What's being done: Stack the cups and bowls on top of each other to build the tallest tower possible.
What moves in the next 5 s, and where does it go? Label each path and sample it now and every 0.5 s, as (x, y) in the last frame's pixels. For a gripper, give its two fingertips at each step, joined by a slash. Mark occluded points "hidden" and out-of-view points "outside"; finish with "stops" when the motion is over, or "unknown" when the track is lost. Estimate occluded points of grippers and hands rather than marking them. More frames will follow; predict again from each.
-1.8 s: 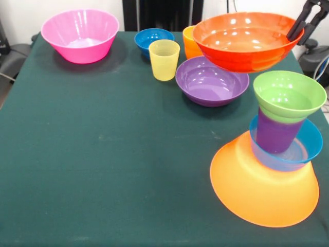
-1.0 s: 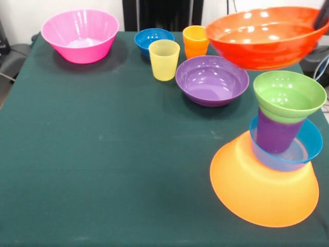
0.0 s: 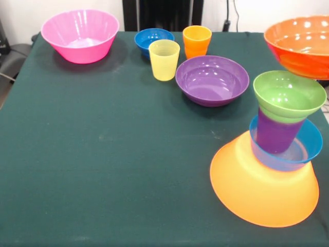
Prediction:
glossy red-orange bowl: (323, 46) (315, 48) (316, 44) (323, 55) (327, 63) (328, 65) (328, 60) (328, 49) (328, 46) (328, 56) (325, 69)

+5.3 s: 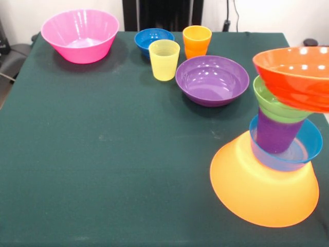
glossy red-orange bowl: (314, 78) (296, 72) (288, 65) (283, 63) (287, 65) (292, 64) (295, 64) (299, 65) (303, 69) (299, 74) (291, 77)

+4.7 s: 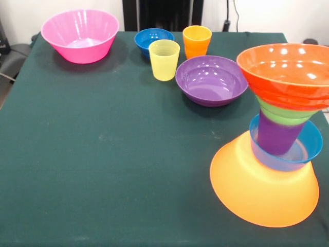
glossy red-orange bowl: (294, 76) (288, 77) (291, 77) (293, 75) (293, 74) (292, 73) (291, 72) (291, 70) stops

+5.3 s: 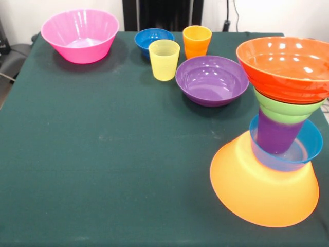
glossy red-orange bowl: (294, 69) (293, 69) (292, 68) (288, 66) (286, 65) (292, 64) (299, 64) (299, 64) (294, 64) (291, 64) (301, 63)

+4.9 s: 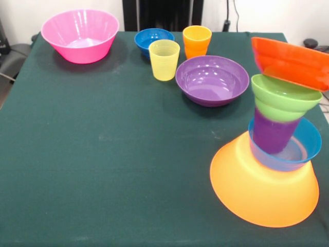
glossy red-orange bowl: (301, 63) (303, 64) (298, 66) (299, 72) (293, 70) (290, 68) (292, 62) (294, 59) (296, 59) (293, 59) (282, 60)
small green bowl: (285, 97) (286, 97) (285, 102) (284, 106) (281, 103) stops
purple cup: (277, 126) (276, 126) (275, 130) stops

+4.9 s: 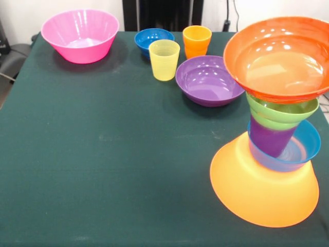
glossy red-orange bowl: (283, 60) (279, 60) (284, 71) (282, 75) stops
black robot gripper: outside outside outside outside outside (325, 73)/(328, 85) (325, 71)/(328, 83) (324, 72)/(328, 84) (324, 62)/(328, 74) (326, 43)/(328, 55) outside

